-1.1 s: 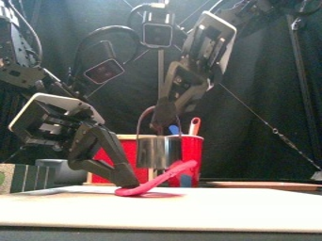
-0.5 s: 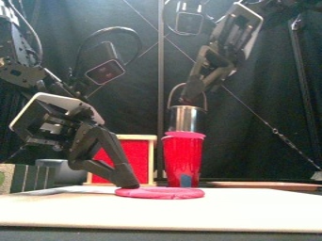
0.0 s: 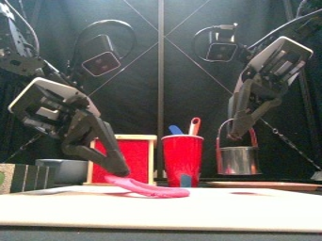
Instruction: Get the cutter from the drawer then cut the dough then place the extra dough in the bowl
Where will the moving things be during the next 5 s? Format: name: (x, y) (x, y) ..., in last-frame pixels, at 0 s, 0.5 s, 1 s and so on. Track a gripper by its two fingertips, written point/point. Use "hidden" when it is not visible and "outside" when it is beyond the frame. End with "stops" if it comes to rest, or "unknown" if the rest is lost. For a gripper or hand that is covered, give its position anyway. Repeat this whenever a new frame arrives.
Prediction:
metal round cutter: (238, 152) (239, 161) (240, 169) stops
pink dough ring: (147, 189) (146, 190) (145, 192) (144, 192) (142, 192) (146, 173) (139, 106) (103, 99) (72, 127) hidden hidden
left gripper: (125, 176)/(129, 174) (126, 178)/(133, 175) (127, 180)/(137, 176) (134, 190)/(145, 185) (137, 191)/(144, 188) (141, 167)/(146, 164) (134, 90)/(138, 87) (99, 86)/(103, 84) (74, 112)/(77, 110) (69, 125)/(74, 122) (69, 136)/(76, 130)
right gripper: (233, 139)/(228, 136) (226, 136)/(221, 133) (219, 133)/(213, 130) (216, 132)/(211, 128) (218, 134)/(212, 130) (217, 134)/(211, 130) (216, 134)/(210, 130) (216, 135)/(210, 130) (217, 135)/(211, 131) stops

